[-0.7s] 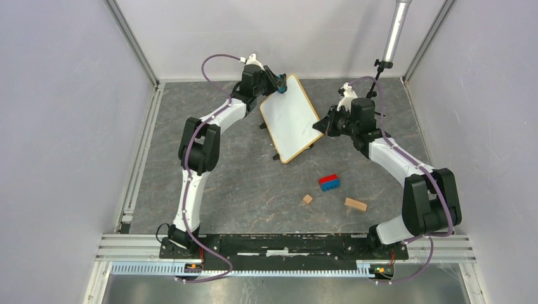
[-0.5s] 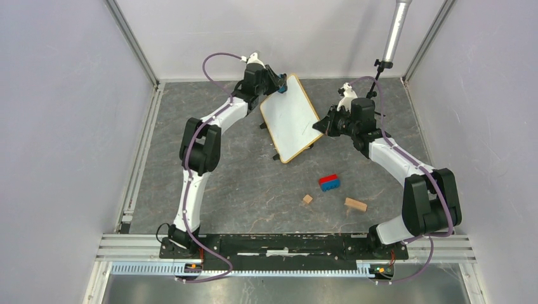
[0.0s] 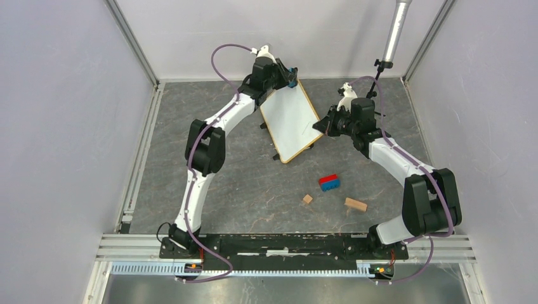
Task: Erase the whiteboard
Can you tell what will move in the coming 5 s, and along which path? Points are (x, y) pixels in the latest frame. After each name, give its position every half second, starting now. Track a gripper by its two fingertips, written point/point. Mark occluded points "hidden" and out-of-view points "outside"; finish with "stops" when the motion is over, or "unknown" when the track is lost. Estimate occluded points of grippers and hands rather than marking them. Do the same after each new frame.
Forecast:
blue eraser: (292, 78) (282, 84) (296, 77) (287, 77) (277, 81) (282, 82) (291, 98) (300, 117) (279, 146) (247, 179) (241, 189)
robot's left gripper: (290, 78)/(294, 76) (274, 89)/(278, 87) (301, 73)/(304, 72) (286, 73)/(289, 72) (269, 83)/(272, 82) (287, 74)/(290, 72) (282, 104)/(285, 103) (310, 115)/(314, 115) (281, 144)/(285, 143) (239, 178)/(243, 177) (222, 185)/(244, 180)
robot's right gripper: (315, 126)/(315, 126) (315, 126)/(315, 126) (315, 126)/(315, 126) (312, 125)/(312, 125) (311, 125)/(311, 125) (313, 126)/(313, 126) (312, 125)/(312, 125) (314, 126)/(314, 126) (307, 124)/(308, 124) (305, 135)/(316, 132) (315, 132)/(336, 123)

